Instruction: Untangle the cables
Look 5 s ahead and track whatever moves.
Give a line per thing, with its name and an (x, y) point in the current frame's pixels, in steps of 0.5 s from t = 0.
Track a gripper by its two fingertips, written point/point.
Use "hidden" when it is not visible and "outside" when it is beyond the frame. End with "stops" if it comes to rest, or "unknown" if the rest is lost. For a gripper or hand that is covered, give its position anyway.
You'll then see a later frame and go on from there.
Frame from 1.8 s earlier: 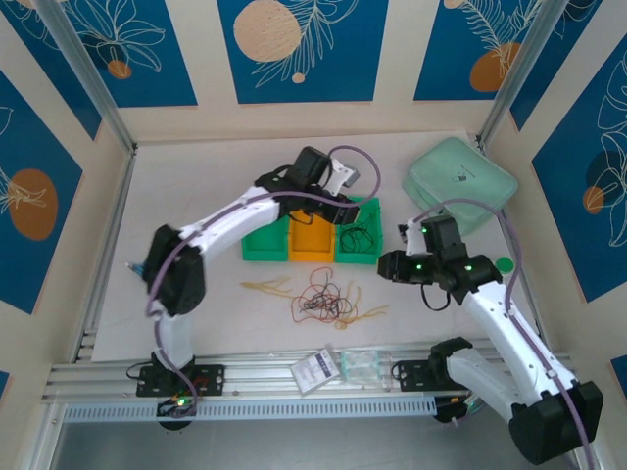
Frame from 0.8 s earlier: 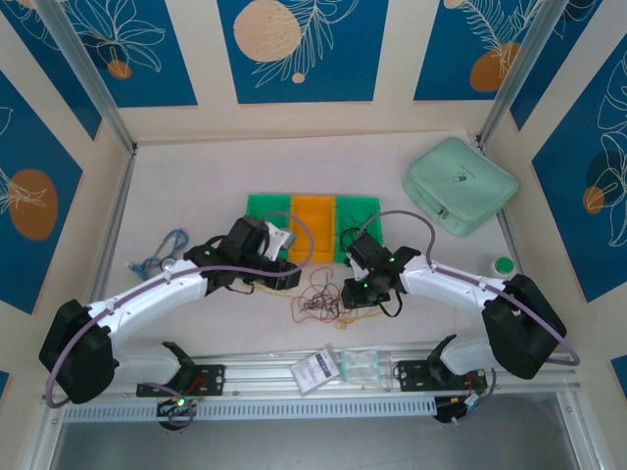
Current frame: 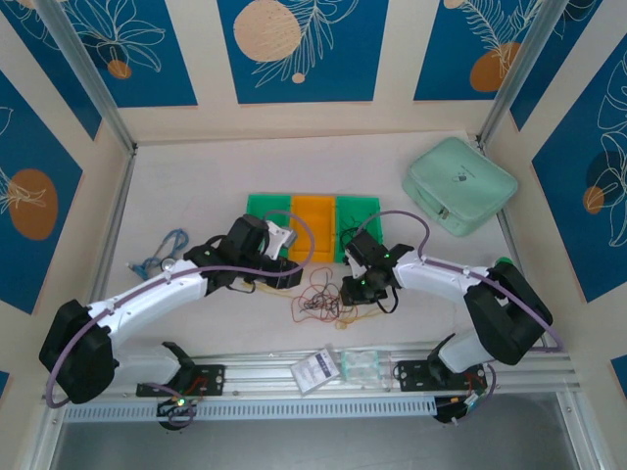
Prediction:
black cable: (323, 301) (325, 293) (325, 284) (325, 275) (326, 275) (323, 275) (323, 273) (330, 266) (340, 248) (347, 231) (352, 226)
robot's left gripper: (294, 273)/(302, 275) (294, 273)/(302, 276) (296, 271)/(303, 275) (293, 267)/(303, 273) (309, 259)/(316, 266) (313, 261)/(319, 267) (317, 265)/(318, 265) (315, 267)/(315, 267) (318, 264)/(318, 264) (312, 267)/(319, 272) (304, 269)/(311, 274)
robot's right gripper: (348, 301)/(354, 300) (347, 290)/(347, 290) (343, 253)/(343, 253) (351, 250)/(351, 250) (345, 259)/(346, 259) (338, 262)/(338, 261) (335, 262)/(335, 262) (359, 248)/(359, 248) (362, 238)/(362, 238) (373, 221)/(373, 221) (372, 214)/(372, 214)

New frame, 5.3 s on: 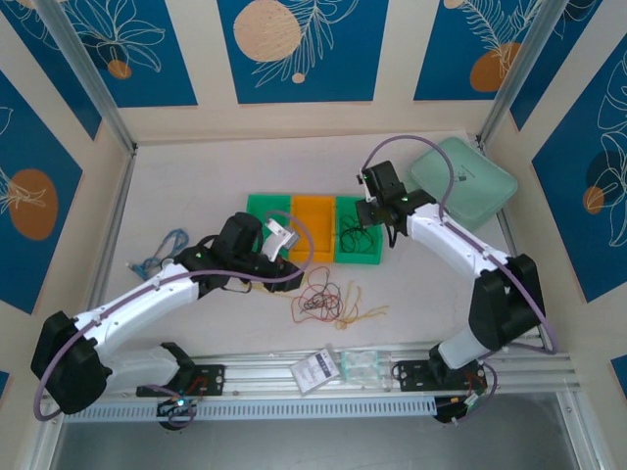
black cable: (323, 301) (323, 301) (323, 301) (323, 301) (323, 301) (323, 301) (323, 301) (323, 295) (325, 287) (328, 273) (333, 255)
robot's left gripper: (298, 272)/(305, 277) (294, 275)/(301, 280) (286, 289)/(293, 293) (286, 293)/(293, 296) (286, 293)/(292, 297) (286, 294)/(292, 298) (285, 295)/(291, 298) (285, 295)/(291, 298) (286, 289)/(292, 293) (296, 276)/(297, 276) (303, 275)/(305, 276)
robot's right gripper: (371, 209)/(371, 209) (362, 215)/(369, 212) (352, 237)/(360, 234) (333, 291)/(339, 289) (329, 288)/(336, 285) (330, 283)/(337, 280) (330, 283)/(332, 283) (330, 274)/(330, 274) (335, 258)/(336, 258) (338, 245)/(338, 245) (342, 217)/(342, 217)

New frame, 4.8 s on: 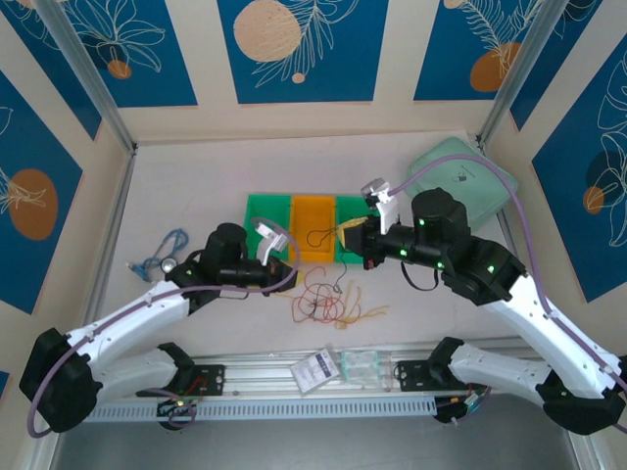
black cable: (329, 264) (339, 240) (349, 215) (360, 191) (363, 183) (355, 202) (358, 197) (377, 152) (365, 156) (356, 205) (357, 223)
robot's left gripper: (301, 274)/(303, 275) (305, 277)/(307, 279) (303, 285)/(305, 286) (300, 288)/(303, 290) (299, 291)/(302, 293) (302, 292)/(305, 293) (301, 293)/(304, 295) (301, 293)/(303, 294) (298, 293)/(301, 295) (297, 291)/(300, 293) (288, 289)/(292, 292)
robot's right gripper: (339, 229)/(340, 229) (344, 202)/(345, 202) (358, 170)/(358, 169) (390, 123)/(390, 122) (397, 102)/(398, 102) (367, 149)/(367, 149) (373, 145)/(373, 145) (402, 93)/(403, 93) (380, 110)/(380, 110) (364, 191)/(364, 191) (368, 212)/(368, 212)

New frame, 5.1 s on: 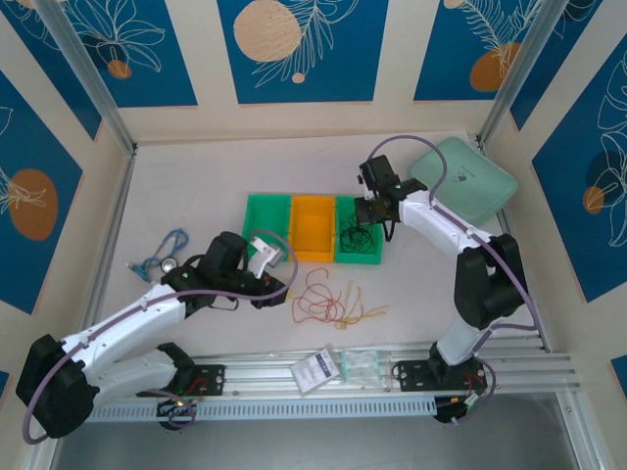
orange cable: (318, 303) (318, 303) (318, 303) (318, 303) (318, 303) (318, 303) (319, 302) (318, 298) (311, 284) (300, 263) (273, 241)
orange cable: (320, 296) (320, 296) (320, 296) (320, 296) (320, 296) (320, 296) (320, 296) (320, 296) (320, 297) (318, 301) (288, 292)
robot's left gripper: (286, 289)/(290, 292) (284, 290)/(288, 293) (292, 307)/(296, 311) (300, 325)/(307, 332) (296, 316)/(306, 326) (304, 321)/(304, 321) (309, 314)/(309, 314) (306, 291)/(306, 291) (296, 268)/(296, 268) (279, 235)/(280, 236) (258, 204)/(259, 205)
robot's right gripper: (368, 214)/(369, 214) (360, 219)/(366, 218) (363, 216)/(370, 215) (359, 252)/(366, 251) (358, 249)/(365, 248) (357, 249)/(364, 248) (347, 259)/(352, 259) (334, 283)/(339, 282) (319, 290)/(324, 290) (320, 297)/(325, 298) (320, 299)/(326, 300)

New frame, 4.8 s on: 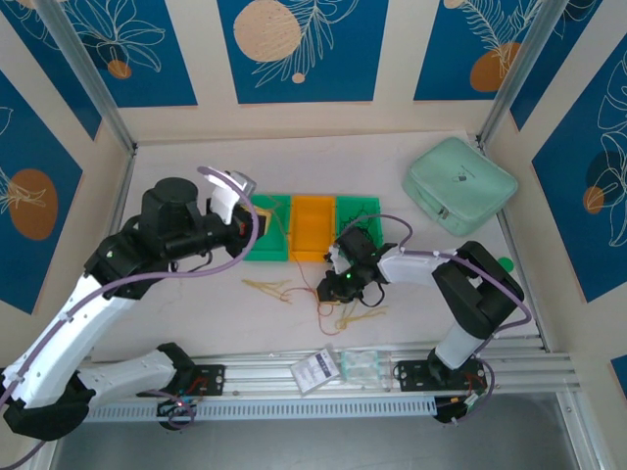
orange cable: (292, 251) (245, 226) (258, 224) (295, 233) (299, 237) (299, 241) (297, 241) (293, 244) (288, 239) (280, 236) (259, 235)
orange cable: (315, 305) (247, 274) (256, 270) (304, 287) (303, 288) (304, 287) (304, 286) (307, 284) (351, 266) (393, 254) (423, 249)
robot's left gripper: (268, 214)/(269, 215) (243, 196)/(244, 198) (259, 199)/(260, 200) (283, 206)/(285, 207) (291, 207)/(292, 208) (293, 206)/(294, 207) (290, 206)/(291, 207) (279, 214)/(281, 215) (243, 223)/(245, 223) (217, 230)/(219, 230) (195, 231)/(197, 231)
robot's right gripper: (320, 300)/(326, 300) (322, 298)/(327, 298) (314, 281)/(320, 281) (314, 281)/(320, 282) (322, 280)/(329, 281) (317, 287)/(323, 286) (317, 283)/(323, 283) (317, 283)/(318, 283) (374, 254)/(374, 254) (434, 251)/(434, 251) (463, 248)/(463, 248)

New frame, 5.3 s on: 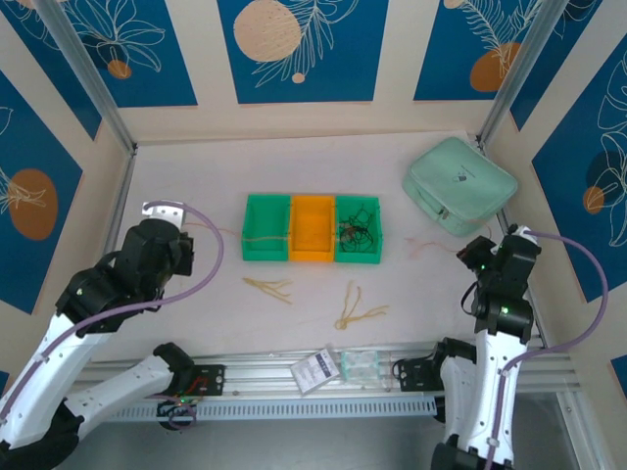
orange cable: (237, 232) (174, 231) (242, 219) (248, 188) (261, 202) (265, 205) (258, 193) (245, 191) (260, 199) (263, 209) (265, 219)
orange cable: (443, 244) (472, 233) (448, 213) (425, 228) (422, 228) (420, 229) (418, 232) (412, 230) (413, 231) (412, 233) (403, 238)
robot's left gripper: (177, 232)/(179, 232) (170, 229)/(172, 230) (214, 199)/(217, 199) (240, 164)/(243, 165) (249, 162)/(251, 163) (250, 162)/(253, 163) (233, 145)/(236, 147) (229, 143)/(232, 144) (242, 153)/(244, 154) (254, 171)/(256, 172) (256, 214)/(258, 214)
robot's right gripper: (480, 242)/(480, 243) (493, 238)/(493, 238) (462, 219)/(462, 219) (444, 219)/(444, 219) (442, 221)/(443, 221) (442, 221)/(443, 222) (441, 222)/(441, 222) (436, 220)/(436, 221) (436, 221)/(436, 221) (434, 223)/(434, 223) (423, 226)/(424, 226)

